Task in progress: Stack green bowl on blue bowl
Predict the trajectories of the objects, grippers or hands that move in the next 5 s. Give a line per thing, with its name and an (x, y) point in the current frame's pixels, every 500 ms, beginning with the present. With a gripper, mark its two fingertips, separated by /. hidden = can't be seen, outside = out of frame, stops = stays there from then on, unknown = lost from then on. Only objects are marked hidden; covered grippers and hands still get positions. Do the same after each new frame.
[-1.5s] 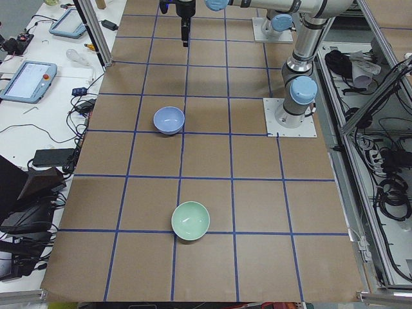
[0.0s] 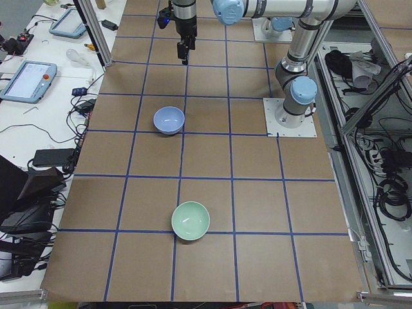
green bowl: (191, 221) (191, 221) (191, 221) (191, 221) (191, 221) (191, 222) (191, 223) (187, 217) (176, 199) (169, 170) (164, 136)
black two-finger gripper: (185, 64)/(191, 52) (181, 113)/(197, 100) (178, 161)/(203, 149) (180, 201)/(209, 195) (188, 219)/(216, 216) (194, 224)/(214, 222) (200, 225)/(211, 225) (201, 220)/(205, 221) (193, 202)/(197, 202) (186, 173)/(190, 173) (180, 138)/(184, 138)

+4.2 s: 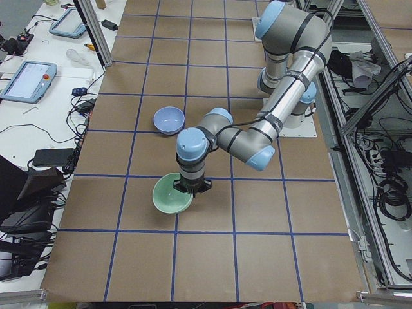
green bowl: (173, 193) (167, 159) (162, 125) (162, 111) (167, 116) stops
black two-finger gripper: (191, 196)/(194, 196) (184, 161)/(188, 162) (178, 127)/(182, 127) (176, 111)/(180, 111) (178, 115)/(184, 115) (178, 106)/(188, 104) (178, 87)/(193, 83) (178, 68)/(197, 61) (181, 49)/(193, 39) (187, 44)/(192, 33) (192, 42)/(192, 32)

